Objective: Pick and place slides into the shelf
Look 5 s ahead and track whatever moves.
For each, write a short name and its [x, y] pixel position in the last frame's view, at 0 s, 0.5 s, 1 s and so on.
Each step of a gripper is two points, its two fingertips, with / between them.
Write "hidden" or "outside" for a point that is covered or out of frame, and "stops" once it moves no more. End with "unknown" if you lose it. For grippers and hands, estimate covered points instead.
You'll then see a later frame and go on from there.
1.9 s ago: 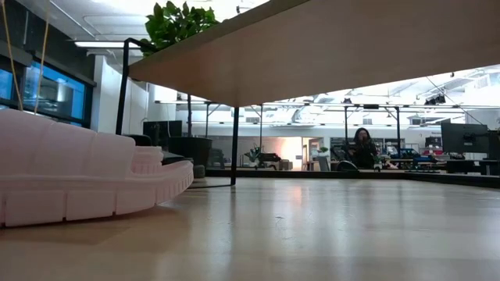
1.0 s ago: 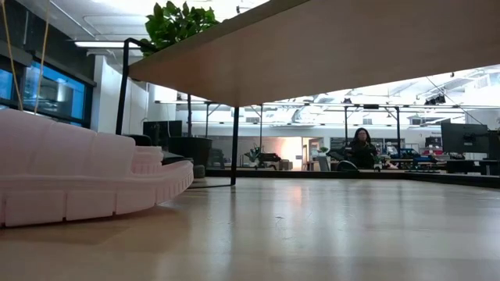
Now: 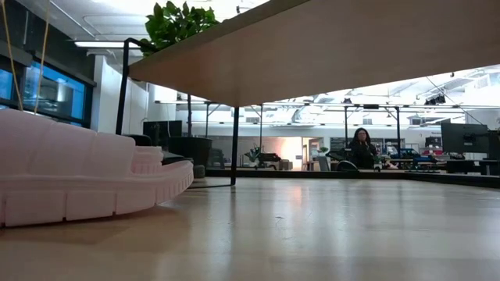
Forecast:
nested pair of pink slides: [59, 169] [60, 169] [70, 168] [85, 161] [99, 156] [107, 154] [109, 154] [111, 153] [110, 147] [106, 136] [99, 92]
left gripper: outside outside outside outside outside [12, 90]/[39, 86] [16, 91]/[35, 88] [19, 92]/[28, 90] outside outside outside

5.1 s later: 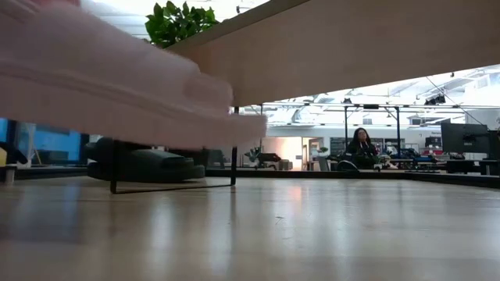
nested pair of pink slides: [98, 82] [102, 39] hidden hidden hidden hidden hidden hidden [235, 5] [216, 12] [209, 17]

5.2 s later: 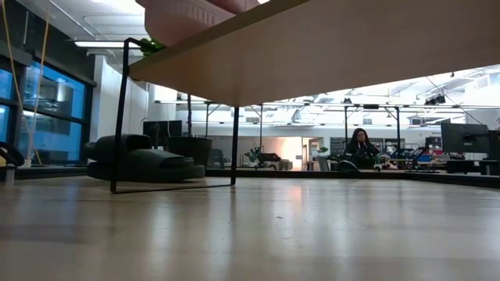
nested pair of pink slides: [207, 19] [197, 22] [195, 23] [194, 23] [194, 23] [194, 23] [188, 22] [186, 22] stops

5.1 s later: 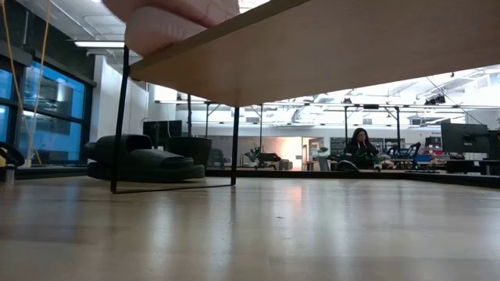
right gripper: outside outside outside outside outside [67, 29]/[72, 15] [81, 26]/[84, 11] [94, 16]/[87, 9] outside outside outside

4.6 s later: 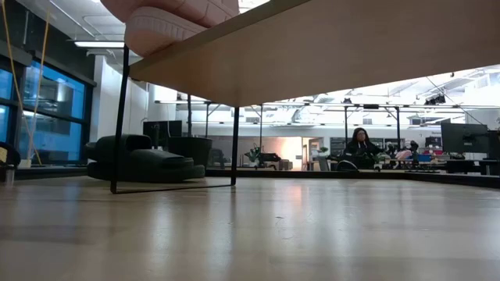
right gripper: outside outside [114, 16]/[119, 11] [120, 47]/[122, 36] [113, 66]/[116, 58] [110, 71]/[112, 61] [107, 75]/[109, 65] [103, 96]/[108, 86] [103, 113]/[111, 104] [107, 123]/[116, 115] [99, 129]/[109, 124]

